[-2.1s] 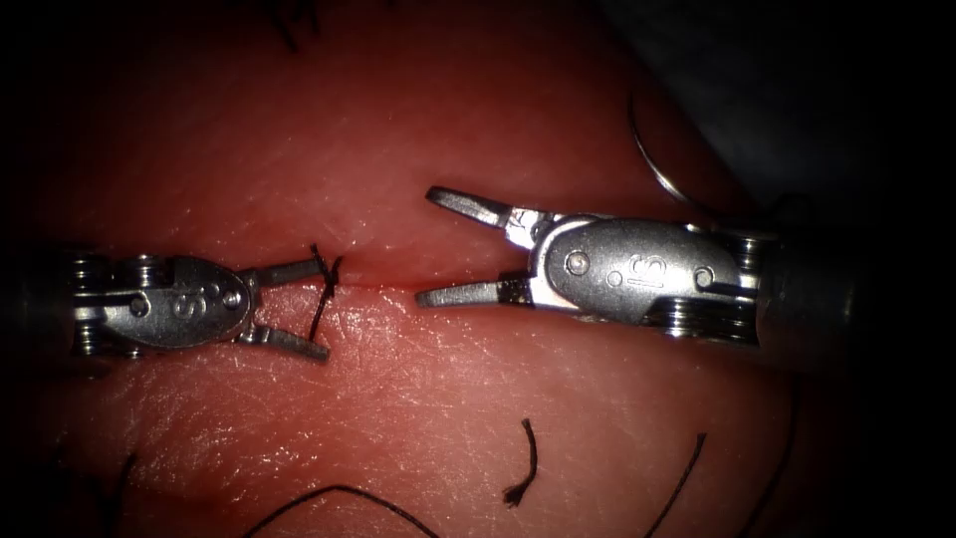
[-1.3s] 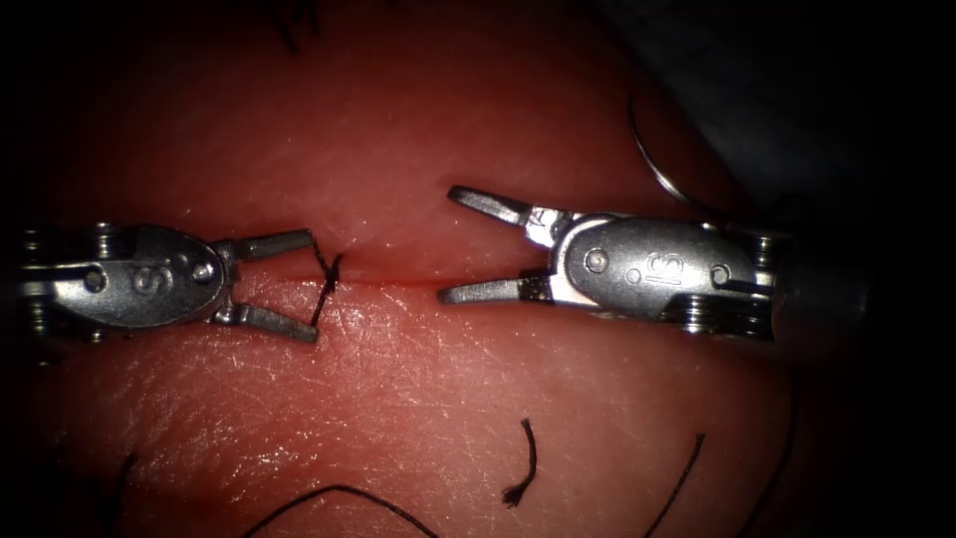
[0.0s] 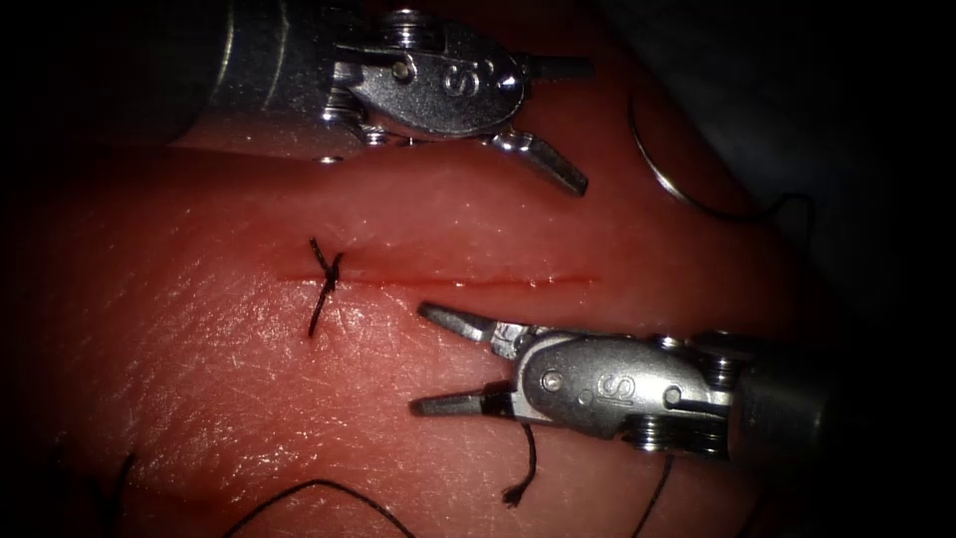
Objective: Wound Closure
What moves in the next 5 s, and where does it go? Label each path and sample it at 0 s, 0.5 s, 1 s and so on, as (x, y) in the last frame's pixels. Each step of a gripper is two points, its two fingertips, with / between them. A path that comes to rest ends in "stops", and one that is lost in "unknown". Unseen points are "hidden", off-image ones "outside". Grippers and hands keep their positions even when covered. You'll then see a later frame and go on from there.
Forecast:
curved suture needle: (654, 166) (654, 166) (654, 166) (647, 168) (609, 179) (596, 164) (577, 99) (534, 44) (494, 35) (463, 43) (457, 78)
long black suture thread: (792, 359) (792, 359) (792, 359) (790, 353) (779, 325) (766, 303) (742, 261) (717, 237) (710, 236) (713, 239) (725, 240)
left gripper: (592, 67)/(584, 190) (673, 82)/(644, 214) (696, 102)/(662, 216) (686, 139)/(650, 225) (635, 201)/(622, 221) (618, 193)/(611, 201) (598, 121)/(590, 129) (546, 65)/(540, 74) (489, 49)/(485, 66) (437, 51)/(436, 79) (402, 97)/(401, 126)
right gripper: (420, 308)/(411, 407) (420, 310)/(411, 407) (421, 311)/(412, 410) (421, 314)/(413, 413) (423, 321)/(414, 421) (423, 323)/(414, 423) (432, 334)/(423, 436) (439, 336)/(429, 439) (485, 321)/(465, 413) (534, 302)/(500, 382) (546, 285)/(504, 356)

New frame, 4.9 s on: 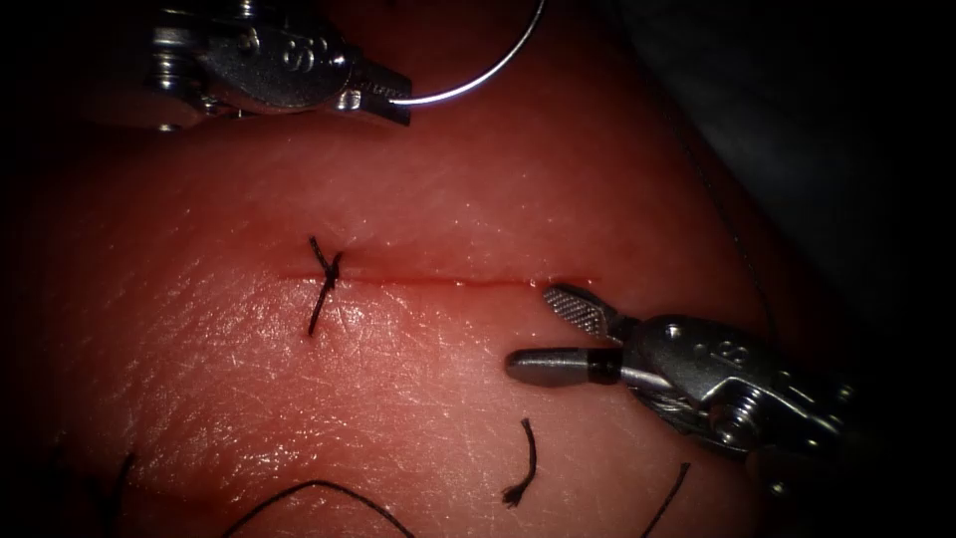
curved suture needle: (465, 72) (426, 102) (398, 133) (382, 150) (385, 157) (393, 164) (399, 172) (399, 187) (405, 208) (416, 256) (417, 275)
long black suture thread: (732, 239) (699, 242) (682, 246) (673, 247) (672, 246) (672, 245) (673, 245) (678, 250) (686, 255) (702, 265) (710, 271)
left gripper: (411, 88)/(409, 118) (366, 131)/(367, 160) (344, 176)/(351, 206) (322, 196)/(331, 226) (323, 205)/(332, 235) (330, 212)/(339, 242) (329, 204)/(343, 260) (306, 147)/(340, 319) (306, 142)/(339, 348) (334, 106)/(340, 304) (360, 118)/(349, 294)
right gripper: (547, 291)/(505, 363) (544, 260)/(500, 326) (506, 221)/(453, 275) (488, 179)/(431, 224) (451, 153)/(409, 186) (407, 132)/(386, 152) (374, 115)/(369, 124) (382, 116)/(378, 126) (390, 123)/(385, 136) (408, 141)/(396, 165) (414, 145)/(399, 176)

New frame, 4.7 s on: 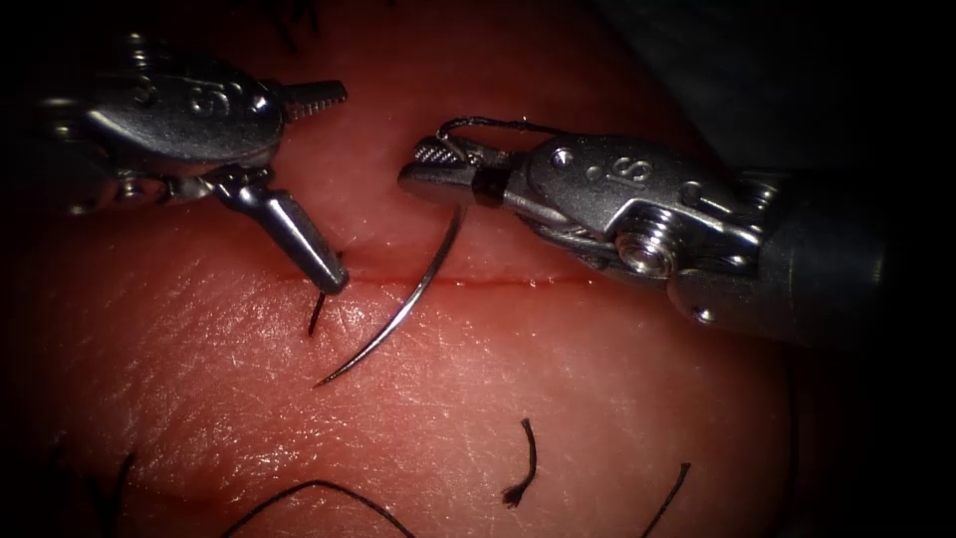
curved suture needle: (420, 275) (416, 276) (412, 276) (405, 272) (405, 272) (402, 261) (399, 246) (410, 238) (424, 242) (434, 252) (446, 261)
long black suture thread: (708, 269) (712, 272) (716, 276) (717, 276) (717, 276) (715, 269) (713, 261) (716, 253) (721, 255) (728, 260) (737, 264)
left gripper: (345, 91)/(341, 287) (370, 135)/(355, 299) (395, 179)/(369, 311) (407, 221)/(381, 333) (412, 257)/(383, 360) (419, 272)/(399, 341) (428, 280)/(418, 310) (447, 281)/(441, 294) (461, 287)/(456, 300) (463, 289)/(462, 312) (463, 284)/(467, 323)
right gripper: (415, 148)/(400, 176) (413, 143)/(398, 175) (410, 137)/(396, 174) (406, 129)/(393, 166) (406, 130)/(393, 168) (419, 121)/(390, 181) (434, 109)/(386, 196) (448, 105)/(386, 195) (445, 109)/(387, 178) (441, 121)/(397, 171) (442, 137)/(414, 172)

